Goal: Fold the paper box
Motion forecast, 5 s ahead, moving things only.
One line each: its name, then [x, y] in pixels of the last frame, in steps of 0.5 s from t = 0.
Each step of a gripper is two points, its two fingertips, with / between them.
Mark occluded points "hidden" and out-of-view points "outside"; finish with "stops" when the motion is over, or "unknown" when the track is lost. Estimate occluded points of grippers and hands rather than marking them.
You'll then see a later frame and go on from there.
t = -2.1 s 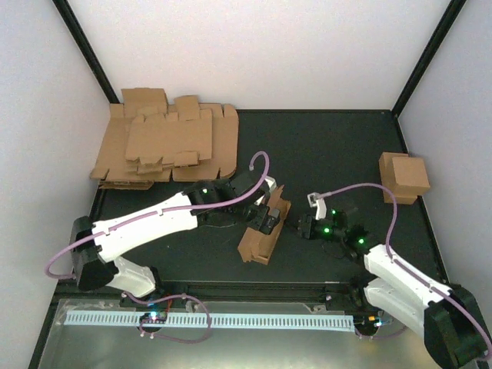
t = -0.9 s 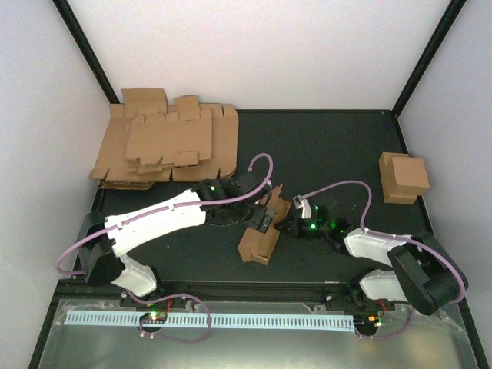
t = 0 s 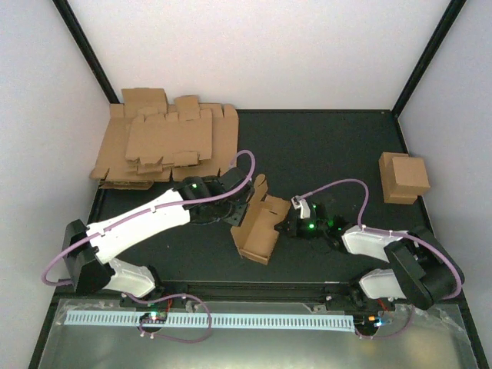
brown cardboard box with lid flaps: [260, 223] [257, 222] [255, 223] [253, 223] [251, 224] [250, 226] [248, 227] [248, 227] [248, 227] [250, 228] [254, 228]
robot's left gripper: [228, 207]/[244, 214] [235, 213]/[235, 213] [234, 212]/[234, 212] [233, 214]/[234, 215] [235, 217]/[235, 217] [233, 218]/[233, 219] [231, 220]/[232, 220] [231, 219]/[231, 220] [231, 220]/[231, 220] [232, 220]/[232, 220] [235, 219]/[235, 219]
robot's right gripper: [275, 228]/[275, 228] [275, 228]/[275, 228] [279, 206]/[280, 206] [301, 197]/[307, 197] [291, 208]/[298, 211] [285, 210]/[289, 214] [283, 213]/[286, 215] [281, 215]/[287, 218] [278, 215]/[286, 218] [276, 217]/[289, 216] [277, 220]/[292, 218]

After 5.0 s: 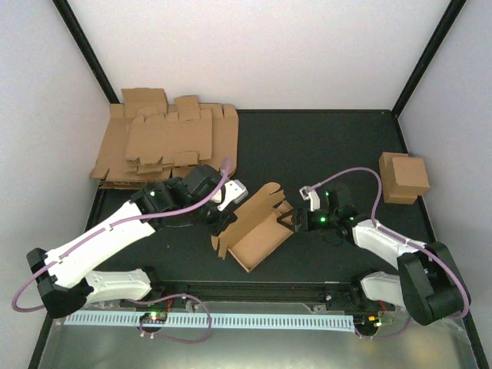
robot's right gripper: [277, 220]/[292, 218] [277, 222]/[290, 219] [278, 221]/[289, 219] [279, 220]/[290, 217] [282, 217]/[295, 213] [288, 213]/[303, 210] [296, 211]/[314, 210] [299, 213]/[316, 213] [303, 217]/[319, 217] [299, 219]/[315, 220] [292, 221]/[306, 221]

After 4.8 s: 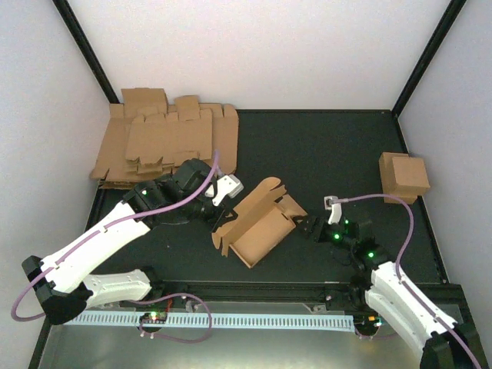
brown cardboard box with lid flaps: [258, 223] [259, 224] [260, 226] [260, 228] [256, 231] [254, 233] [253, 233] [251, 228] [251, 227] [251, 227] [253, 230]
robot's right gripper: [293, 219]/[307, 220] [293, 219]/[307, 217] [292, 221]/[302, 216] [294, 220]/[302, 215] [289, 227]/[295, 220] [287, 230]/[293, 222] [286, 230]/[292, 224] [282, 230]/[291, 229] [280, 225]/[288, 224] [282, 218]/[292, 216] [295, 209]/[304, 214]

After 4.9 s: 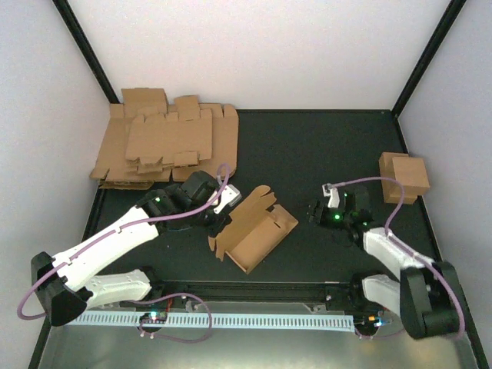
robot's right gripper: [295, 208]/[306, 213] [288, 208]/[293, 214] [283, 213]/[286, 218] [280, 222]/[285, 226] [280, 220]/[287, 223] [291, 199]/[303, 200] [284, 204]/[293, 210] [281, 209]/[285, 214] [280, 211]/[285, 215] [277, 214]/[284, 215] [281, 210]/[292, 207]

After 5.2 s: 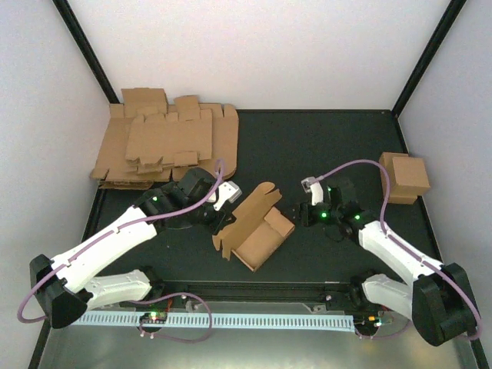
brown cardboard box with lid flaps: [253, 228] [255, 230] [255, 231] [253, 230] [252, 231] [252, 232] [250, 232] [253, 226] [255, 220] [256, 219] [258, 216]
robot's left gripper: [234, 219]/[234, 220] [237, 222]/[237, 222] [237, 220]/[238, 220] [237, 222]/[237, 222] [237, 221]/[237, 221] [237, 223]/[237, 223] [235, 222]/[235, 222] [220, 206]/[239, 222] [197, 210]/[224, 218] [204, 212]/[228, 215] [205, 212]/[229, 214]
robot's right gripper: [281, 212]/[294, 208] [275, 219]/[289, 213] [275, 231]/[289, 224] [278, 229]/[284, 226] [282, 225]/[283, 224] [278, 226]/[285, 222] [276, 226]/[279, 224] [278, 225]/[279, 224] [281, 223]/[282, 223] stops

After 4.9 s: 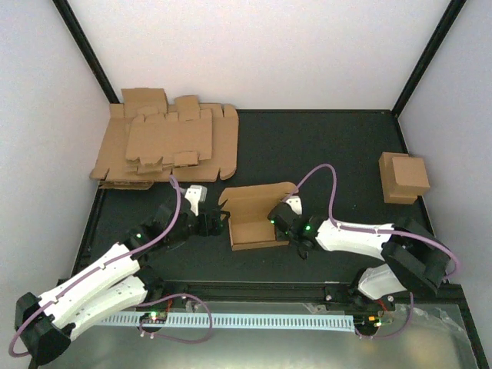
robot's left gripper: [205, 211]/[229, 214] [205, 212]/[229, 215] [204, 211]/[229, 214] [204, 211]/[228, 214] [204, 210]/[229, 214] [209, 204]/[229, 206] [214, 202]/[227, 203] [223, 197]/[235, 197] [234, 197]/[240, 198] [238, 194]/[240, 194] [238, 196]/[239, 196]
robot's right gripper: [284, 224]/[286, 224] [283, 225]/[287, 224] [278, 224]/[290, 223] [272, 225]/[296, 223] [276, 222]/[296, 219] [277, 222]/[293, 219] [279, 222]/[292, 219] [279, 223]/[293, 220] [279, 224]/[296, 220] [283, 223]/[297, 219] [282, 217]/[300, 213]

